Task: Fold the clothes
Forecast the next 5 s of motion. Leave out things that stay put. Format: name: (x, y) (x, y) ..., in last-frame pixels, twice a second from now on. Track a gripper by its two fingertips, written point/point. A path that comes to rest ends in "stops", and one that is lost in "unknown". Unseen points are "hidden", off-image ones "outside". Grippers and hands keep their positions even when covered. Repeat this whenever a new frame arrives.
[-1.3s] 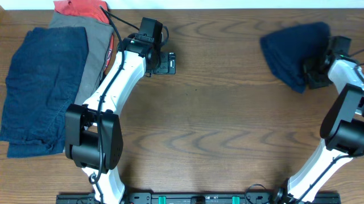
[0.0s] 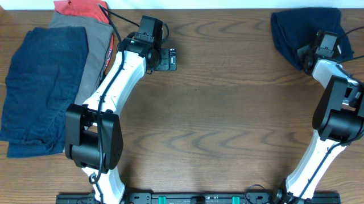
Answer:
robot's right gripper: (306, 53)/(308, 56) (298, 44)/(312, 64) (301, 41)/(328, 54) (260, 68)/(286, 70) (263, 66)/(291, 60) (257, 98)/(288, 86) (256, 115)/(286, 107) (259, 116)/(290, 111) stops

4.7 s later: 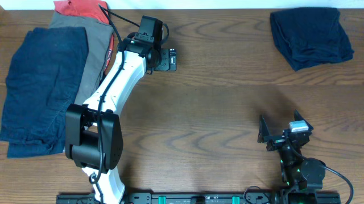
robot's left gripper: (147, 61)/(172, 62) (146, 61)/(172, 62) (136, 47)/(164, 51) (82, 55)/(117, 55) (81, 100)/(114, 98) (89, 108)/(121, 108) (98, 110)/(130, 113) (100, 113)/(131, 115) stops

